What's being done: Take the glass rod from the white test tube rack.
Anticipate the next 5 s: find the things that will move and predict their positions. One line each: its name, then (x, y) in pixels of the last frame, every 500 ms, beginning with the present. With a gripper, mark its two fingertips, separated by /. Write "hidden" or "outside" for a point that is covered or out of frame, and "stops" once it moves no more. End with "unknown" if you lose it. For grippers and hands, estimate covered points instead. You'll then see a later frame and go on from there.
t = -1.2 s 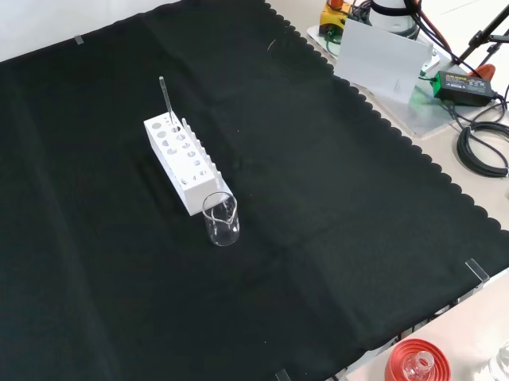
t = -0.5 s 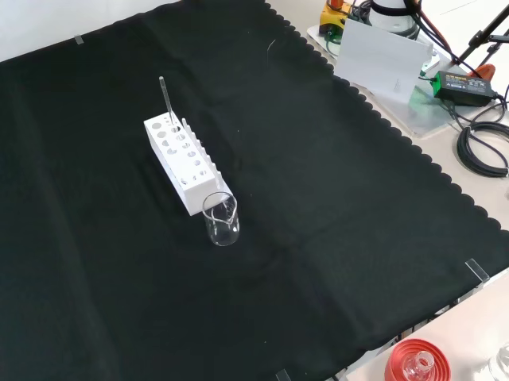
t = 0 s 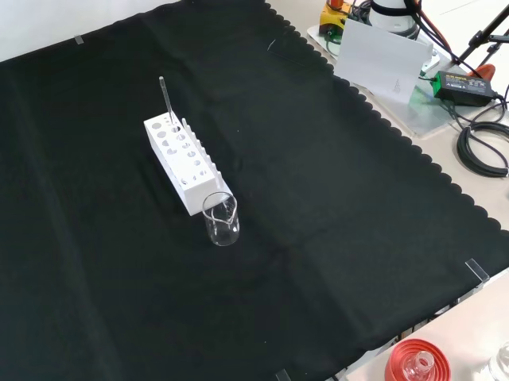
black and white robot gripper: outside outside outside outside outside (124, 29)/(181, 33) (125, 42)/(180, 44) (128, 54)/(181, 53) (133, 68)/(182, 65) (139, 80)/(185, 77) (146, 91)/(183, 87)

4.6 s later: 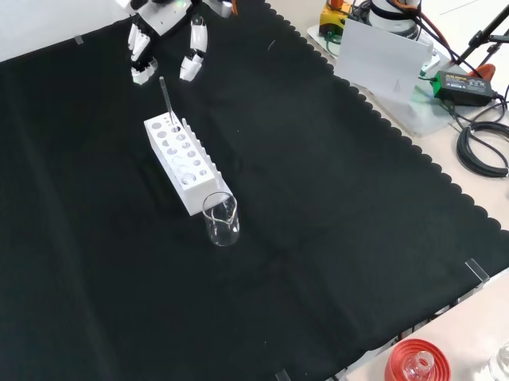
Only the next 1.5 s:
black and white robot gripper: (141, 83)/(185, 79) (148, 93)/(183, 89) (157, 96)/(175, 92) (161, 87)/(171, 85)

